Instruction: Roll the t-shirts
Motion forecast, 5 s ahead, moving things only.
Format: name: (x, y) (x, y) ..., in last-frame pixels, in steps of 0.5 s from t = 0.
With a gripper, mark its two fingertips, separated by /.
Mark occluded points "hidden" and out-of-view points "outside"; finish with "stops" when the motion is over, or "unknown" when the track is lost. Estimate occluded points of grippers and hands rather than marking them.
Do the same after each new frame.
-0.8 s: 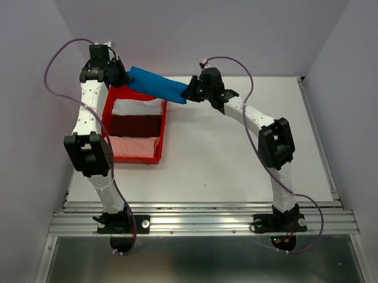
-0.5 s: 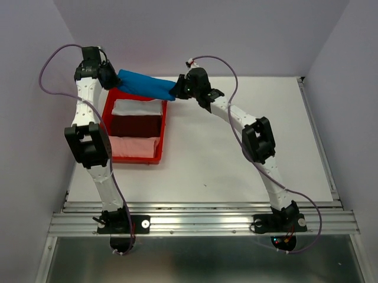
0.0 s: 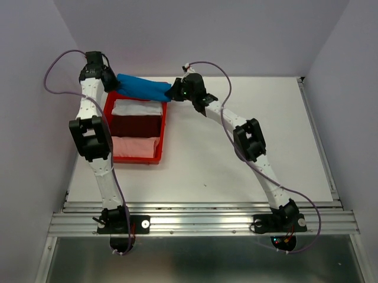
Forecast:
blue rolled t-shirt: (143, 88) (142, 92) (141, 96) (146, 95) (149, 93) (149, 93) (149, 94) (146, 94) stops
white rolled t-shirt: (138, 107) (138, 108) (138, 109) (143, 109) stops
robot's left gripper: (119, 88)/(119, 88) (115, 89)/(115, 89) (119, 97)/(119, 97) (126, 99)/(126, 99) (128, 94)/(128, 94) (128, 96)/(128, 96) (126, 95)/(126, 95) (122, 95)/(133, 91) (118, 85)/(130, 80) (130, 86)/(141, 82) (135, 92)/(145, 88)
robot's right gripper: (166, 94)/(167, 94) (159, 98)/(160, 98) (162, 100)/(163, 101) (169, 101)/(170, 101) (171, 96)/(172, 96) (171, 96)/(172, 96) (175, 96)/(182, 96) (178, 95)/(186, 94) (185, 88)/(195, 87) (193, 104)/(204, 103) (196, 101)/(206, 100)

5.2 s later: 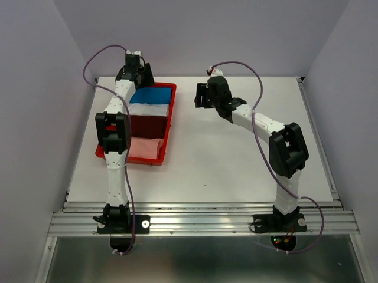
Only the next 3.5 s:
robot's left gripper: (143, 86)/(154, 83) (160, 90)/(171, 88) (161, 94)/(171, 92) (166, 81)/(175, 79) (171, 93)/(179, 90) (173, 93)/(180, 90) (167, 67)/(177, 64) (147, 84)/(161, 81)
robot's right gripper: (196, 99)/(207, 99) (196, 100)/(207, 99) (196, 99)/(208, 99) (198, 100)/(210, 99) (200, 102)/(213, 102) (201, 101)/(213, 101) (208, 102)/(227, 103) (234, 119)/(254, 124)

